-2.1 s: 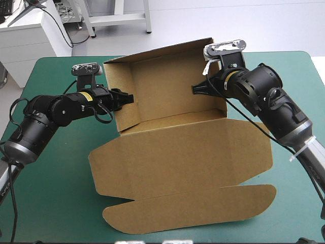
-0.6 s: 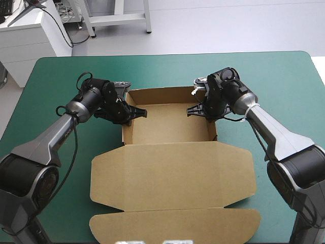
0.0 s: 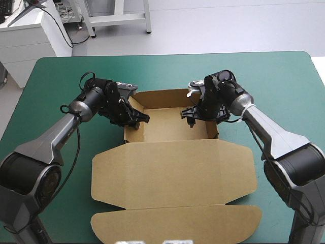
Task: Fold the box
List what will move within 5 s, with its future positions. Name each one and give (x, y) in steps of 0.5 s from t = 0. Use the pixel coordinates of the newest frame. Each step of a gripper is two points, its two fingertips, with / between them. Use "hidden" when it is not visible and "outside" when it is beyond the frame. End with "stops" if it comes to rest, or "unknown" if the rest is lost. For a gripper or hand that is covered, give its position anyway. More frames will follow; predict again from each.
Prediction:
brown cardboard box: (174, 169) (173, 170) (173, 170) (173, 170) (173, 170) (173, 170) (171, 170) (171, 166) (173, 162) (173, 165) (173, 165)
left gripper: (138, 128)/(119, 125) (135, 103)/(113, 98) (122, 130)/(105, 120) (108, 159)/(96, 144) (95, 188)/(88, 168) (84, 212)/(79, 185) stops
right gripper: (191, 127)/(218, 124) (195, 103)/(223, 102) (197, 106)/(226, 104) (199, 110)/(228, 107) (200, 116)/(228, 112) (196, 124)/(222, 122) (202, 126)/(219, 125) (207, 121)/(214, 121) (207, 115)/(215, 114) (197, 117)/(222, 114) (209, 101)/(238, 99)

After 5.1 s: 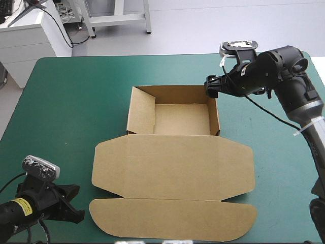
brown cardboard box: (173, 165) (173, 165) (178, 162) (184, 159) (193, 155) (254, 139) (300, 130) (297, 137) stops
left gripper: (84, 213)/(79, 187) (86, 215)/(82, 188) (86, 215)/(83, 189) (86, 216)/(84, 189) (87, 216)/(84, 190) (87, 215)/(85, 188) (87, 213)/(85, 187) (87, 213)/(85, 187) (85, 215)/(83, 187) (78, 222)/(75, 188) (71, 228)/(67, 188)
right gripper: (213, 97)/(242, 96) (210, 101)/(240, 100) (213, 103)/(235, 101) (216, 104)/(229, 102) (220, 104)/(223, 103) outside outside outside outside outside (262, 178)/(277, 157)

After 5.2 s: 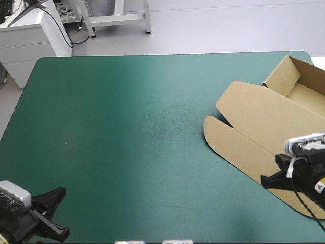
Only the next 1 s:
left gripper: (69, 231)/(64, 189) (71, 237)/(65, 195) (72, 240)/(66, 198)
right gripper: (262, 178)/(277, 157) (261, 202)/(278, 174) (261, 217)/(278, 185)

